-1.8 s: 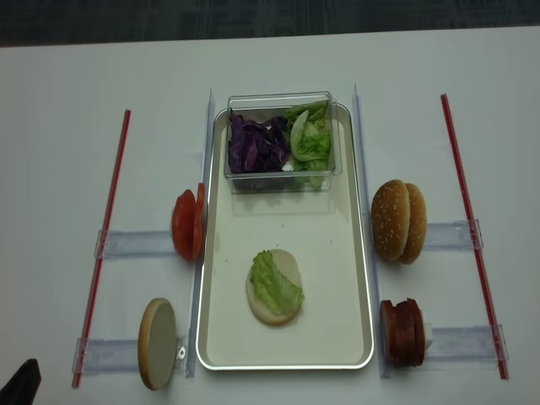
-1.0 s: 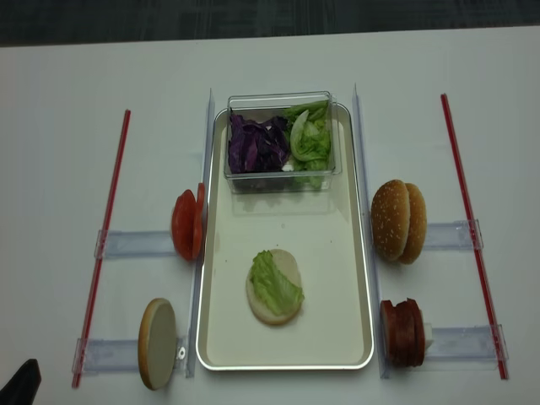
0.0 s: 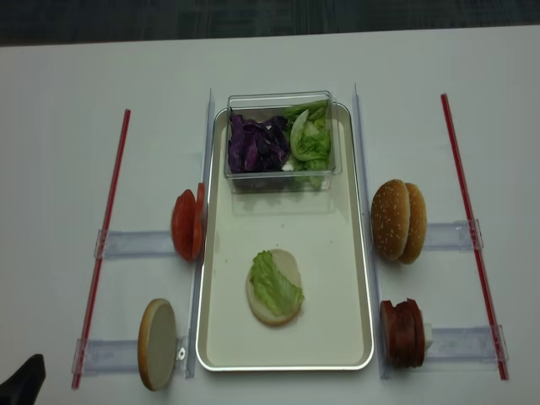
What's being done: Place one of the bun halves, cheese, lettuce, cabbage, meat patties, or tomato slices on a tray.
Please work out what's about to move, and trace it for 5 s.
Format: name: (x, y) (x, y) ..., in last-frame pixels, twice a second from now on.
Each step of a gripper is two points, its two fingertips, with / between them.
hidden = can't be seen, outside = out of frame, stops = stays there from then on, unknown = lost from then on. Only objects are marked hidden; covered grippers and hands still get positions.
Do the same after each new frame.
black robot gripper: (40, 355)/(0, 354) (51, 328)/(2, 321) (71, 286)/(19, 277) (111, 235)/(73, 243) (150, 206)/(109, 199) (195, 211)/(154, 206) (215, 202)/(172, 198) (214, 215)/(178, 209) (218, 225)/(183, 219) (213, 225)/(190, 221) (210, 228)/(189, 223)

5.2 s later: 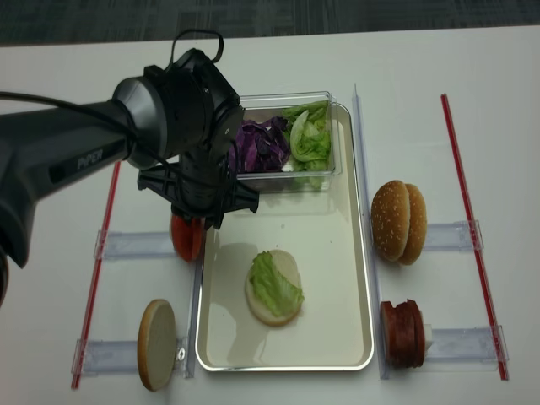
overlapping pair of red tomato slices: (198, 221) (198, 221) (197, 221) (196, 215) (196, 208) (205, 193) (222, 188) (240, 209) (254, 241) (257, 236) (258, 233)
black robot gripper: (208, 229)/(189, 224) (204, 227)/(195, 225) (203, 227)/(196, 225) (201, 222)/(194, 220) (200, 214)/(193, 213) (207, 197)/(200, 197) (223, 189)/(216, 192) (237, 209)/(232, 215) (250, 240)/(246, 246) (253, 235)/(248, 241) (254, 232)/(249, 238)

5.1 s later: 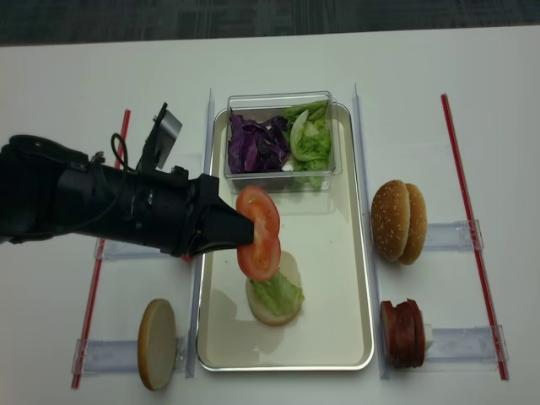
overlapping pair of red tomato slices: (257, 233) (267, 241) (275, 254) (278, 269) (277, 278) (276, 282) stops
black robot gripper: (254, 232)/(249, 238) (265, 242)/(260, 248) (273, 254)/(267, 260) (276, 269)/(270, 275) (279, 275)/(269, 284) (283, 274)/(266, 289) (286, 276)/(263, 294) (281, 277)/(254, 290) (270, 268)/(238, 274) (250, 253)/(216, 251) (215, 235)/(177, 225)

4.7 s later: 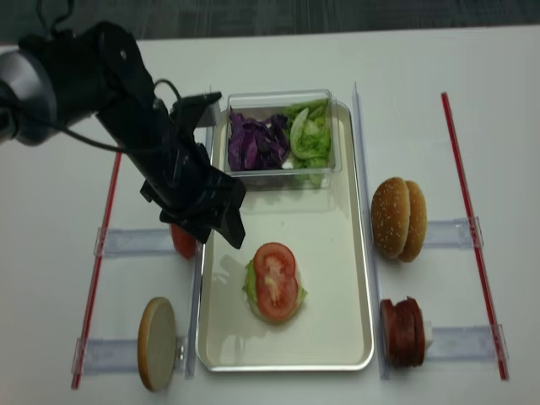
black robot gripper: (240, 246)/(204, 241) (202, 229)/(162, 217) (174, 217)/(133, 208) (145, 213)/(103, 207) (120, 242)/(78, 235) (109, 279)/(67, 272) (99, 316)/(55, 307) (89, 317)/(38, 304) (71, 314)/(16, 300) (50, 320)/(0, 311) (40, 313)/(0, 309)

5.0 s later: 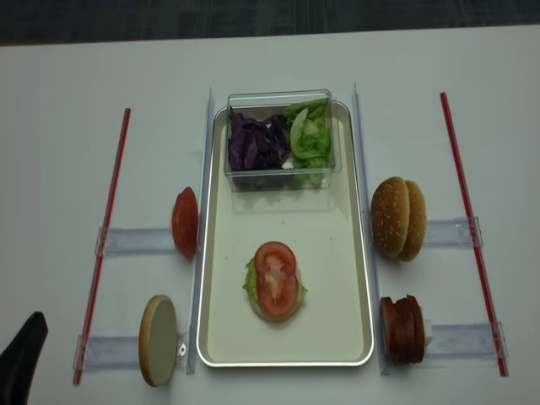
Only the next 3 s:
black robot gripper: (40, 313)/(0, 309) (40, 322)/(0, 320) (38, 346)/(0, 344) (37, 364)/(0, 364) stops

